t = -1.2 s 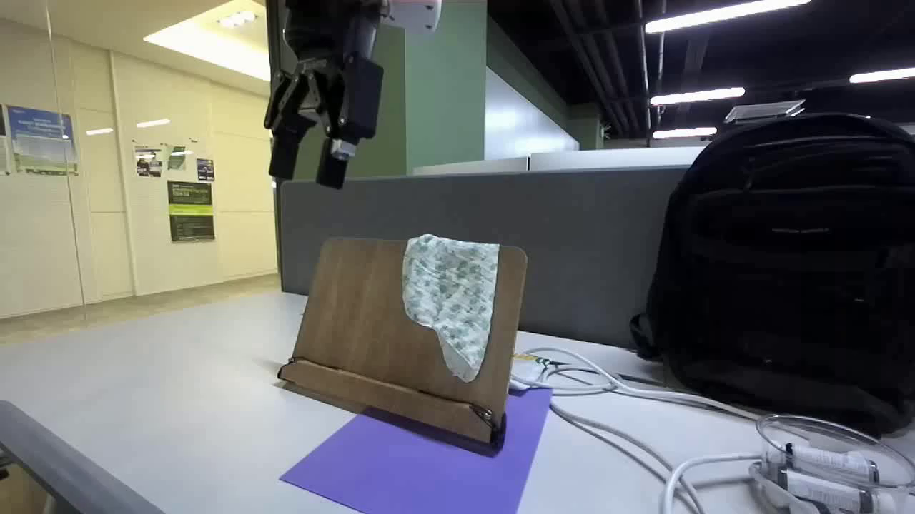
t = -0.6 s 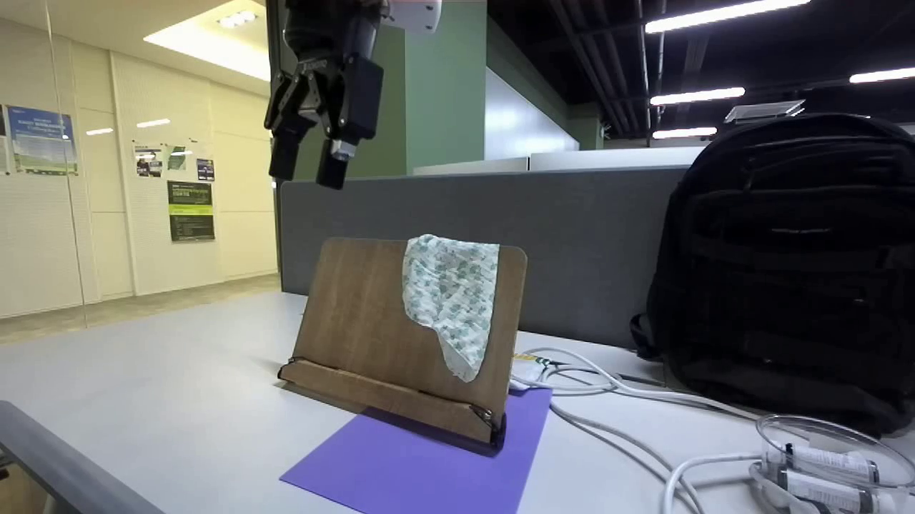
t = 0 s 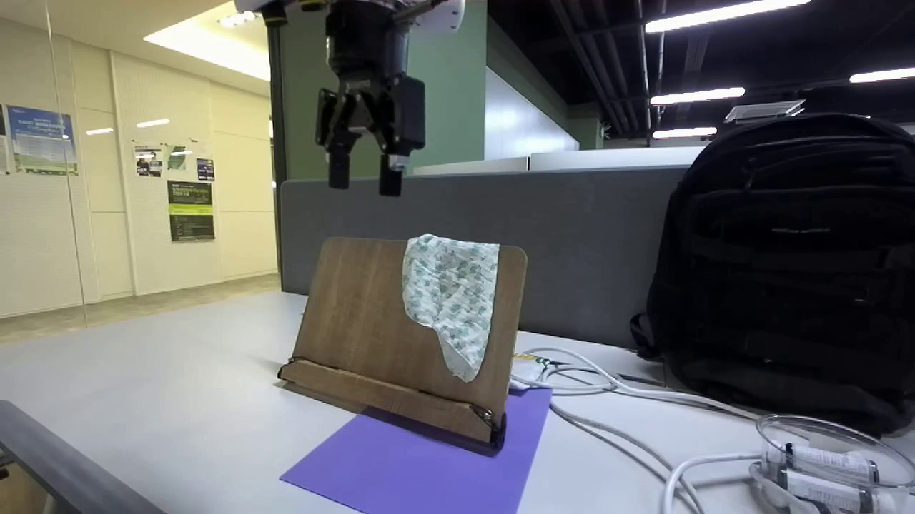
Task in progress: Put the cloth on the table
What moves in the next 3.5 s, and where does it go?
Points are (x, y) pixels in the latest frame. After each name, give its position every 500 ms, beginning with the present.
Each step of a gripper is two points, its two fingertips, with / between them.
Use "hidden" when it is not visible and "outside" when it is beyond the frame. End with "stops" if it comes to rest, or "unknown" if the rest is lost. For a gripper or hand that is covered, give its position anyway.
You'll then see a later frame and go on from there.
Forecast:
white cloth with green pattern: (452, 296) (452, 296) (452, 296) (452, 296) (446, 296) (435, 296) (409, 303) (283, 348)
black robot gripper: (339, 187)/(390, 194) (373, 200)/(422, 201) (395, 212)/(443, 210) (392, 228)/(437, 227) (387, 238)/(420, 238) (384, 239)/(402, 239) (371, 242)/(376, 242) (294, 258)/(301, 259)

